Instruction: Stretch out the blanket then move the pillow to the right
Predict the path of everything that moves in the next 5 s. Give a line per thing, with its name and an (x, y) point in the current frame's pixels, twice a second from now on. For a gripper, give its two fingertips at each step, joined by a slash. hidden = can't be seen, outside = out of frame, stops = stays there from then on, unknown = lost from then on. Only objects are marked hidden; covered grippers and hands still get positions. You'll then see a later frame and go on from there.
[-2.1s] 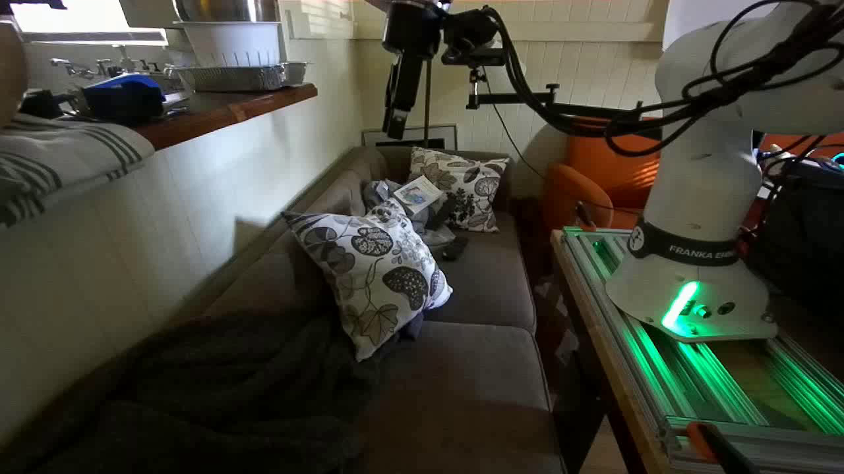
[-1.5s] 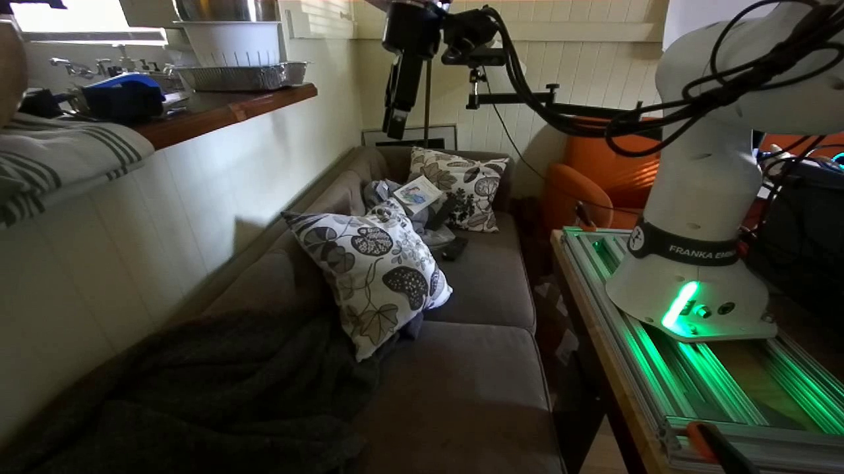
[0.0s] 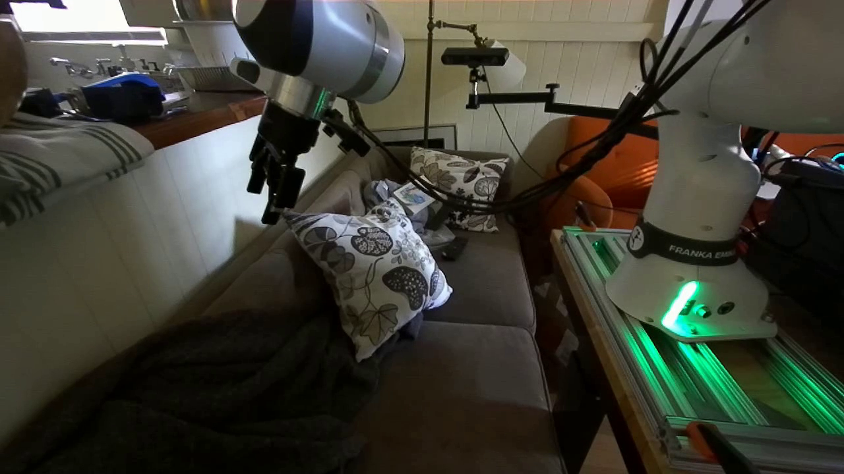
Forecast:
dark grey blanket: (218, 395) (218, 395) (218, 395) (218, 395) (218, 395) (218, 395) (218, 395) (218, 395) (219, 389) (218, 370) (215, 345)
gripper: (254, 193)/(268, 221) (287, 199)/(296, 223) (307, 251)/(320, 268) (302, 260)/(316, 277) (300, 286)/(314, 306) (283, 292)/(296, 316) (282, 311)/(289, 324) (283, 320)/(283, 320) (270, 306)/(271, 306) (219, 230)/(219, 230) (176, 156)/(176, 157)

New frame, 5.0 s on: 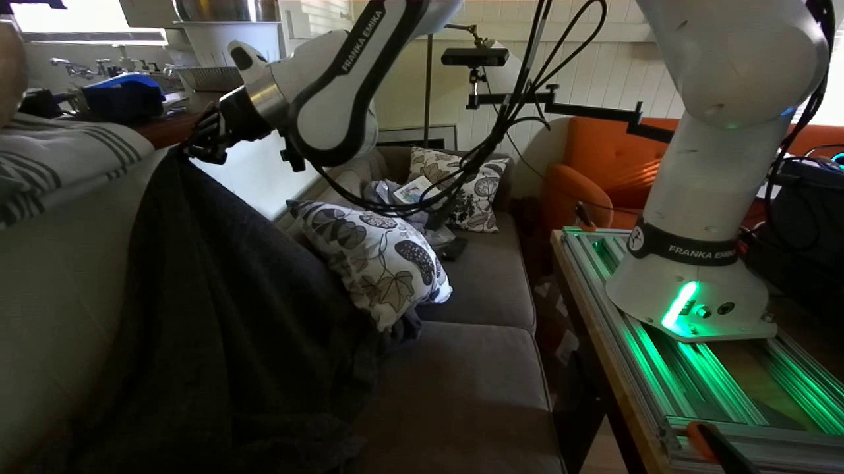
dark grey blanket: (215, 345) (218, 352) (219, 358) (216, 357) (219, 358) (222, 362) (222, 368) stops
gripper: (176, 156)/(176, 157) (185, 166)/(185, 167) (153, 214)/(153, 215) (142, 217)/(142, 219) (157, 187)/(159, 213) (217, 177)/(224, 214) (262, 185)/(270, 216) (265, 186)/(274, 217) (309, 188)/(318, 215) (315, 218)/(319, 240) (316, 222)/(318, 240)

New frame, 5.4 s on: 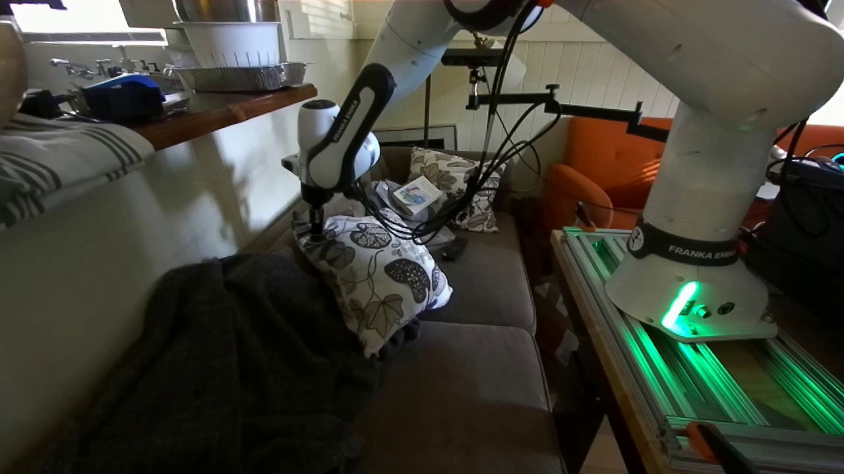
white leaf-patterned pillow: (378, 274) (376, 261) (374, 249) (372, 247) (373, 244) (369, 231) (364, 218) (360, 206) (360, 208) (357, 205) (355, 199)
gripper: (316, 230)/(317, 240) (317, 214)/(316, 217) (322, 190)/(321, 192) (321, 188)/(319, 190) (330, 179)/(327, 180) (341, 160)/(337, 160) (345, 134)/(341, 135) (344, 131)/(340, 131) (336, 135)/(332, 135) (336, 130)/(332, 130) (347, 122)/(343, 121)

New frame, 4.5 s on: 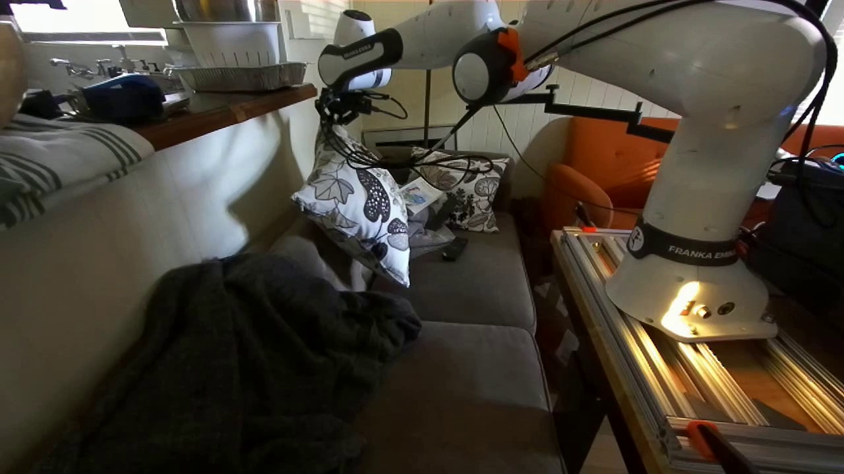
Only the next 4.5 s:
white leaf-patterned pillow: (357, 205) (355, 199) (355, 190) (381, 208) (412, 230) (439, 249) (450, 257) stops
gripper: (335, 131)/(331, 130) (346, 123)/(343, 121) (358, 115)/(354, 114) (369, 110)/(362, 105) (379, 106)/(357, 99) (386, 107)/(360, 107) (399, 117)/(374, 126) (412, 122)/(390, 134) (401, 134)/(381, 144) (391, 132)/(376, 141)

